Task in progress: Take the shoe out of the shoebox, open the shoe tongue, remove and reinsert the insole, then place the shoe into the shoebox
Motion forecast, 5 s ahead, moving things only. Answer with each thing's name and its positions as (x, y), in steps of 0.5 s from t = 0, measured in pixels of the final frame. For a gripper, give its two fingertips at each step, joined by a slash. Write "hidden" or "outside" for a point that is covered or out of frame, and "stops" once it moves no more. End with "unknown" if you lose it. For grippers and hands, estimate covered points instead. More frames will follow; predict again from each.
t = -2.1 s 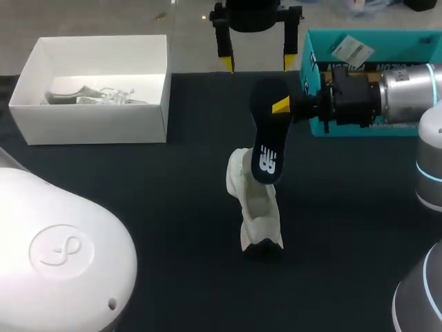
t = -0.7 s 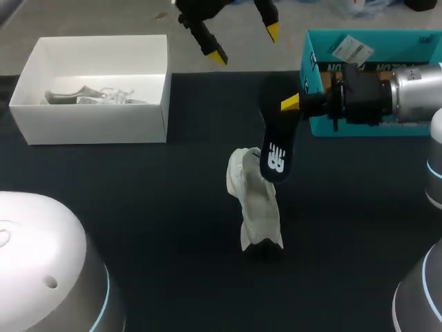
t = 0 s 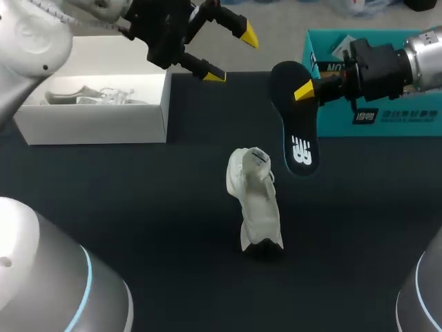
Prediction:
black insole with blue underside: (296, 117) (287, 106) (281, 108) (277, 109) (275, 110) (275, 109) (273, 107) (272, 112) (270, 114) stops
robot's left gripper: (255, 45)/(226, 76) (251, 50)/(236, 78) (255, 63)/(255, 82) (266, 71)/(266, 88) (271, 86)/(270, 93) (271, 90)/(271, 92) (265, 85)/(265, 87) (266, 95)/(266, 98) (261, 95)/(261, 98) stops
robot's right gripper: (295, 99)/(296, 100) (288, 87)/(288, 89) (285, 88)/(285, 90) (279, 90)/(279, 92) (278, 90)/(278, 92) (282, 90)/(281, 98) (315, 86)/(321, 115) (334, 110)/(343, 130) (394, 104)/(408, 128) (402, 109)/(421, 132) (402, 109)/(421, 132)

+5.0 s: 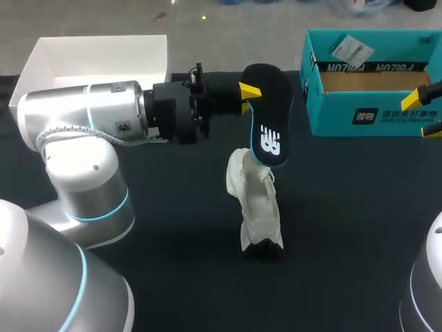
black insole with blue underside: (268, 114) (264, 151) (253, 150) (261, 185) (271, 205) (278, 216) (272, 209) (265, 201) (262, 199) (264, 206) (263, 205)
robot's left gripper: (260, 94)/(260, 97) (257, 136)/(257, 139) (247, 137)/(247, 140) (256, 173)/(255, 177) (269, 211)/(268, 214) (269, 208)/(269, 210) (254, 206)/(254, 209) (255, 198)/(255, 200) (254, 197)/(254, 200) (259, 193)/(259, 206) (258, 205)/(258, 207)

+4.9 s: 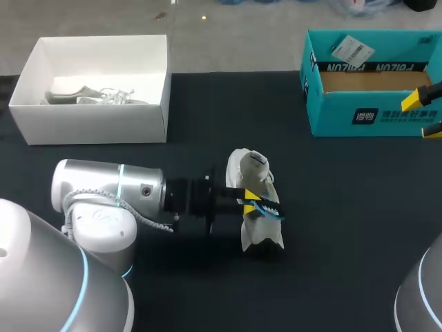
black insole with blue underside: (264, 207) (258, 198) (261, 197) (262, 203) (260, 198) stops
robot's left gripper: (259, 201)/(259, 207) (252, 198)/(252, 201) (254, 200)/(254, 202) (261, 198)/(260, 212) (259, 203)/(258, 206) (258, 195)/(258, 202) (263, 199)/(262, 206) (258, 200)/(258, 203) (264, 196)/(263, 208) (262, 204)/(262, 207) (265, 194)/(264, 207)

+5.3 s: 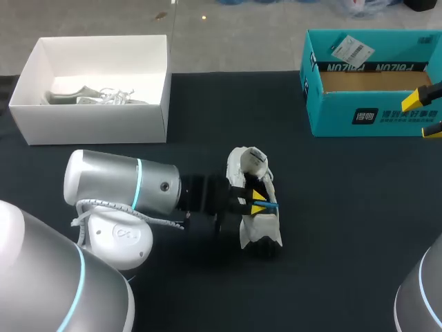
robot's left gripper: (264, 200)/(264, 209) (262, 206)/(262, 208) (263, 193)/(262, 207) (259, 206)/(259, 208) (259, 205)/(258, 206) (261, 196)/(259, 211) (261, 209)/(261, 211) (263, 206)/(262, 209) (261, 183)/(256, 214) (253, 188)/(251, 193) (251, 188)/(251, 188)

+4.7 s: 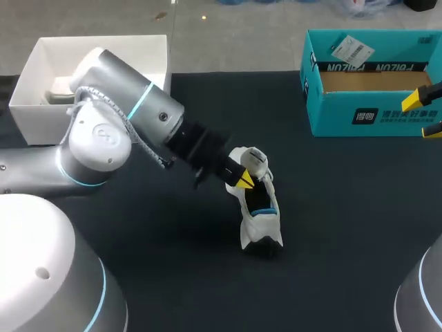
robot's left gripper: (251, 187)/(251, 187) (246, 198)/(245, 198) (249, 198)/(248, 198) (253, 194)/(252, 194) (261, 205)/(260, 205) (263, 217)/(262, 217) (259, 210)/(258, 210) (263, 214)/(262, 214) (263, 225)/(262, 225) (265, 229)/(264, 229) (261, 220)/(261, 220)

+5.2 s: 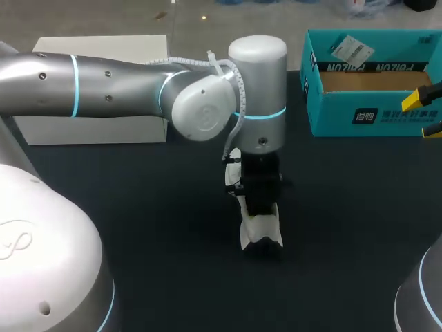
robot's left gripper: (260, 224)/(259, 224) (265, 230)/(265, 230) (258, 215)/(258, 215) (258, 218)/(257, 218) (257, 202)/(257, 202) (258, 206)/(258, 206) (263, 205)/(263, 205) (264, 201)/(263, 201) (260, 197)/(259, 197) (259, 195)/(255, 196) (272, 192)/(242, 198)

